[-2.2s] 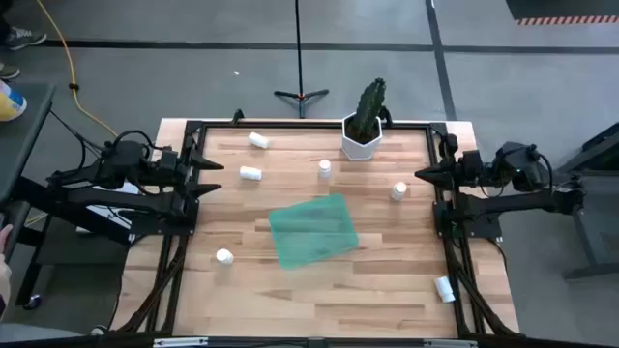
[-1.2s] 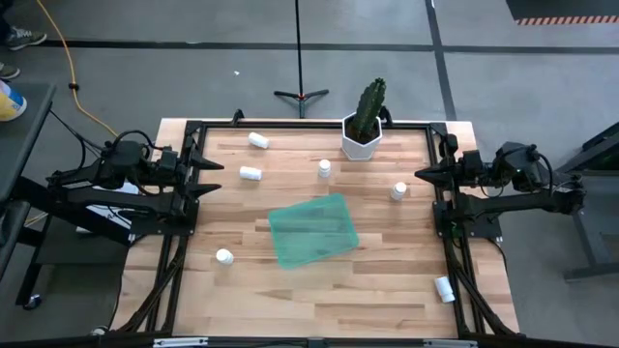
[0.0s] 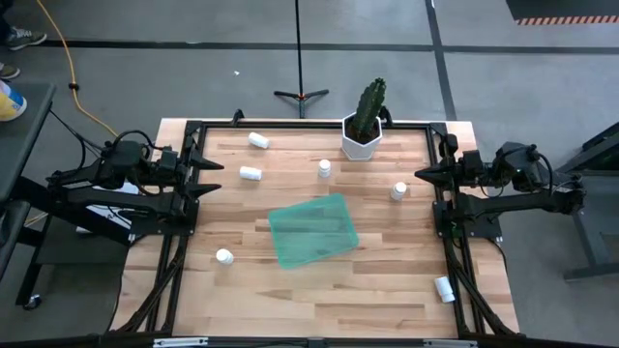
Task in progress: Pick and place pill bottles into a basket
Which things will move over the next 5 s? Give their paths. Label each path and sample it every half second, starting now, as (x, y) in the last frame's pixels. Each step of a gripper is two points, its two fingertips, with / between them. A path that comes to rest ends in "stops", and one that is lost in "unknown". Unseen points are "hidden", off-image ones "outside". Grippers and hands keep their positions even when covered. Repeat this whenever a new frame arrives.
robot's left gripper: (226, 167)/(223, 187) (226, 167)/(223, 187) (226, 167)/(223, 187) (226, 167)/(223, 186) (229, 142)/(230, 157) (251, 148)/(255, 164) stops
robot's right gripper: (413, 174)/(413, 174) (413, 174)/(413, 174) (413, 174)/(413, 174) (413, 169)/(413, 169) (411, 148)/(411, 148) (372, 162)/(373, 157) (361, 173)/(362, 156) (338, 187)/(341, 170) (361, 189)/(369, 179) (394, 184)/(405, 180) (397, 184)/(415, 177)

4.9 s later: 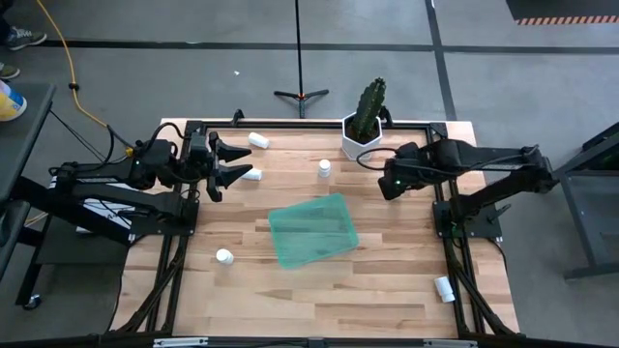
robot's right gripper: (396, 182)/(412, 176) (391, 182)/(409, 175) (390, 179)/(406, 174) (389, 190)/(405, 184) (389, 195)/(404, 190) (390, 194)/(404, 189) (392, 192)/(402, 190) (391, 196)/(400, 194) (378, 187)/(387, 184) (366, 183)/(374, 179) (354, 188)/(362, 184)

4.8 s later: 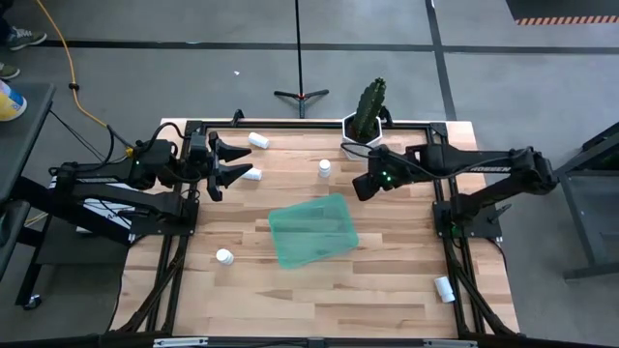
small white pill bottle: hidden (344, 186) (328, 184) (317, 185) hidden hidden hidden hidden hidden hidden hidden
robot's right gripper: (359, 185)/(368, 181) (342, 187)/(350, 183) (325, 186)/(331, 183) (310, 188)/(317, 183) (318, 195)/(327, 188) (323, 203)/(331, 196) (325, 210)/(332, 202) stops

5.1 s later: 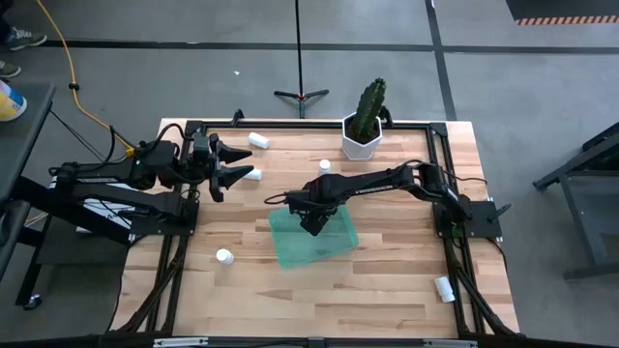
robot's right gripper: (323, 213)/(329, 205) (322, 215)/(331, 203) (322, 215)/(331, 203) (317, 209)/(327, 197) (318, 192)/(327, 179) (342, 188)/(352, 176) (391, 215)/(406, 208) (411, 261)/(429, 252) (424, 277)/(442, 268) (430, 287)/(449, 278) (437, 295)/(455, 285)

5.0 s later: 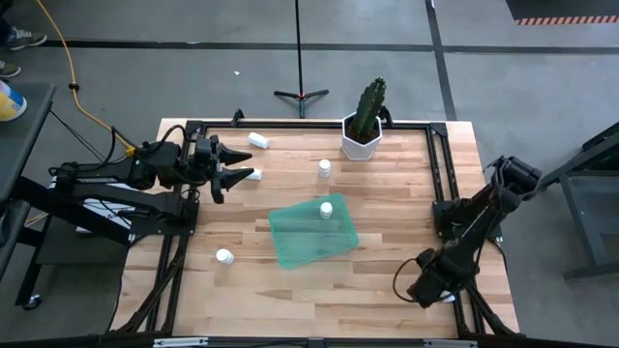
large white pill bottle: (444, 289) (444, 289) (444, 289) (444, 289) (443, 290) hidden (346, 229) (331, 206) (318, 172) (321, 151) (324, 145)
robot's left gripper: (252, 155)/(254, 170) (252, 155)/(254, 170) (252, 155)/(254, 170) (252, 155)/(254, 170) (252, 155)/(254, 170) (252, 155)/(254, 170) (252, 155)/(254, 170) (252, 155)/(254, 170) (253, 150)/(256, 167) (283, 138)/(290, 160) (306, 136)/(315, 158)
robot's right gripper: (437, 295)/(455, 285) (433, 295)/(450, 285) (434, 297)/(450, 287) (433, 295)/(447, 287) (434, 295)/(442, 290) (402, 280)/(410, 275) (351, 245)/(357, 239) (321, 209)/(327, 203) (311, 166)/(312, 158) (320, 147)/(320, 141) (324, 140)/(324, 135)

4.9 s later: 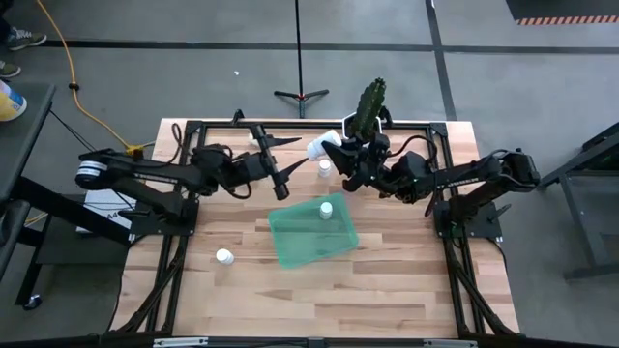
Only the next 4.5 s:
large white pill bottle: (324, 145) (325, 143) (326, 142) (327, 139) (328, 138) (325, 136) (306, 129) (290, 134) (294, 135) (301, 137)
robot's left gripper: (301, 137)/(310, 159) (316, 135)/(325, 157) (317, 132)/(326, 153) (318, 133)/(326, 151) (319, 133)/(326, 150) (317, 132)/(324, 148) (297, 123)/(304, 139) (279, 128)/(285, 144) (285, 130)/(292, 144) (291, 134)/(299, 146)
robot's right gripper: (323, 141)/(323, 136) (324, 139)/(324, 135) (326, 138)/(326, 133) (326, 137)/(326, 133) (326, 137)/(325, 134) (326, 142)/(323, 134) (321, 148)/(317, 137) (329, 182)/(331, 169) (387, 176)/(387, 174) (398, 183)/(398, 183)

